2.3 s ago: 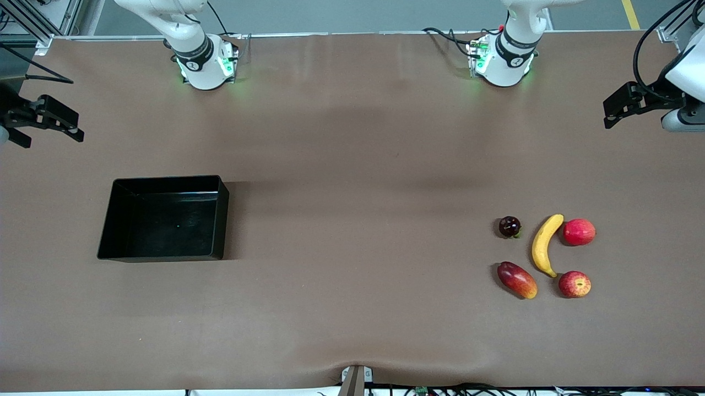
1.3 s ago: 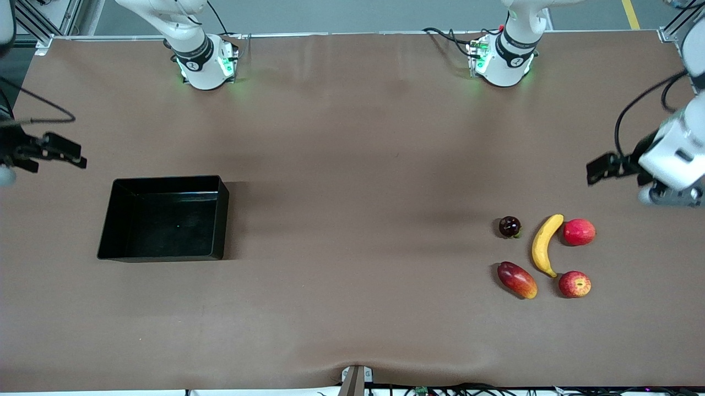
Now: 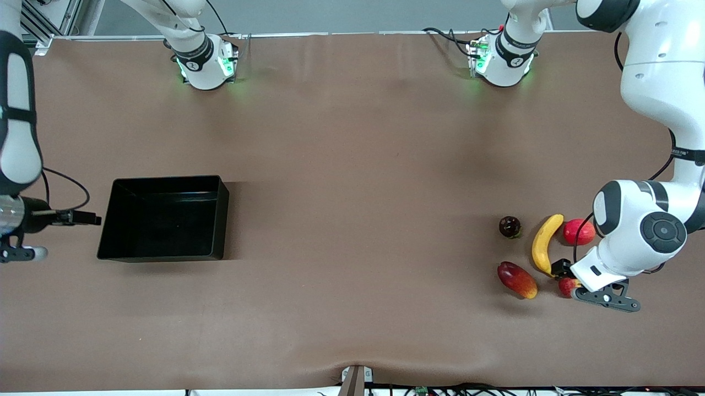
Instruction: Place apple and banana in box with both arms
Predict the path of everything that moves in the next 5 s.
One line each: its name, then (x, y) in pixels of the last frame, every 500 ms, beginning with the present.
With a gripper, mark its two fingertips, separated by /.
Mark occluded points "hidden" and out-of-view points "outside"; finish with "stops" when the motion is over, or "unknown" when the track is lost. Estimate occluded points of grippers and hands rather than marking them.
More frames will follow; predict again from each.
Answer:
black box: (165, 218) (165, 218) (165, 218) (169, 213) (190, 206) (235, 205) (290, 209) (345, 213) (376, 215) stops
red-yellow apple: (574, 285) (574, 285) (574, 285) (575, 286) (583, 291) (591, 287) (592, 271) (592, 255) (558, 236) (488, 213) (431, 191)
robot's left gripper: (558, 278)/(593, 286) (564, 279)/(598, 290) (562, 280)/(593, 290) (564, 282)/(588, 290) (573, 289)/(599, 297) (582, 285)/(611, 294) (570, 275)/(599, 282) (582, 254)/(615, 261) (554, 234)/(584, 237) (476, 206)/(504, 210) (417, 183)/(442, 189)
robot's right gripper: (65, 223)/(98, 222) (83, 230)/(112, 225) (102, 222)/(119, 219) (112, 218)/(113, 218) (127, 213)/(128, 213) (182, 207)/(183, 207) (248, 206)/(249, 205) (305, 208)/(306, 208) (325, 207)/(327, 207) (310, 212)/(332, 213) (232, 210)/(264, 213)

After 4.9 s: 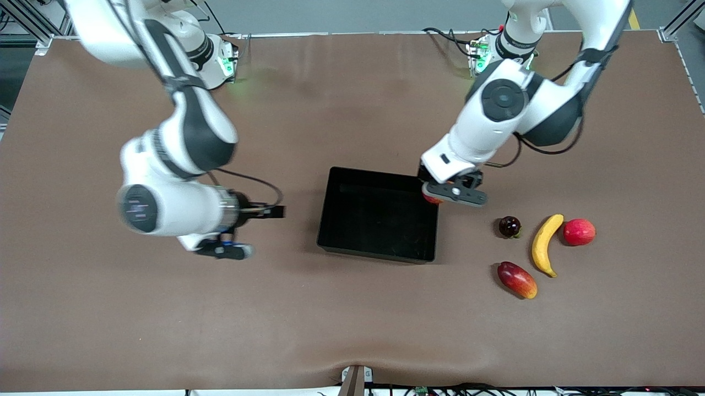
red-yellow apple: (436, 191) (412, 189) (409, 199) (401, 197) (401, 197) hidden (401, 195) stops
robot's left gripper: (425, 186)/(450, 191) (401, 184)/(424, 188) (399, 194)/(420, 198) (390, 193)/(411, 195) (390, 194)/(411, 196) (384, 201)/(414, 203) (402, 216)/(436, 216) (462, 228)/(498, 229) (512, 230)/(547, 239) (529, 237)/(559, 251) (533, 235)/(556, 246)
robot's right gripper: (250, 208)/(282, 211) (161, 222)/(193, 230) (69, 197)/(111, 197) (45, 158)/(92, 156) (44, 154)/(91, 150) (19, 147)/(70, 143) (22, 145)/(71, 140) (24, 144)/(71, 139) stops

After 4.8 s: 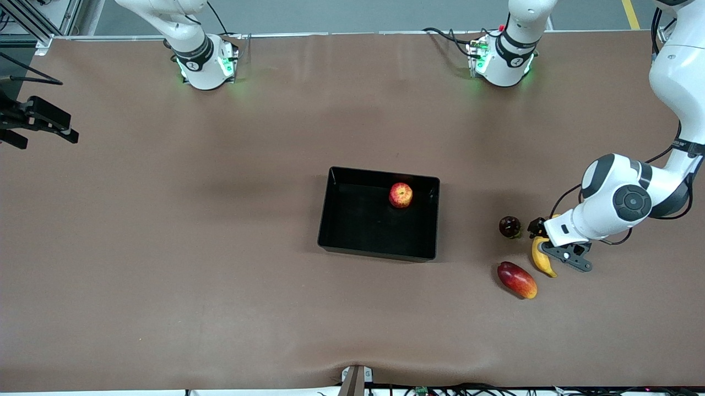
yellow banana: (544, 244) (544, 244) (543, 244) (530, 242) (500, 231) (435, 221) (395, 215) (370, 213) (362, 214) stops
robot's left gripper: (533, 236)/(559, 249) (532, 233)/(553, 244) (535, 237)/(545, 242) (525, 231)/(536, 237) (492, 217)/(504, 223) (422, 207)/(434, 212) (374, 205)/(385, 209) (350, 205)/(361, 209) (353, 208)/(363, 212) (348, 210)/(369, 217) (360, 219)/(392, 226)

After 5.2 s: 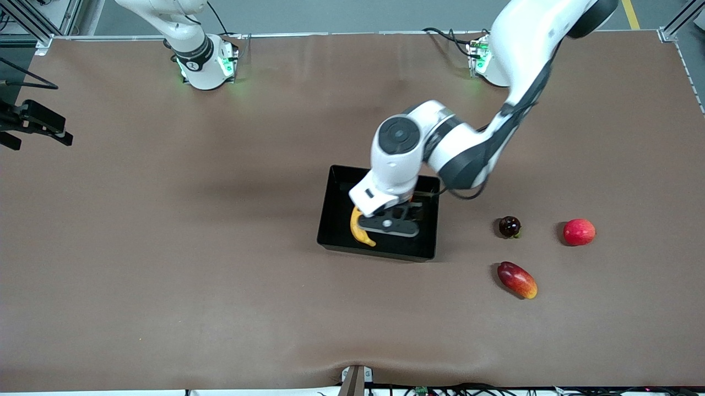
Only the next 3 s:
robot's left gripper: (372, 216)/(406, 221) (456, 224)/(496, 219) (517, 204)/(563, 198) (565, 171)/(612, 166) (569, 135)/(616, 132) (572, 132)/(619, 129) (577, 131)/(625, 130)

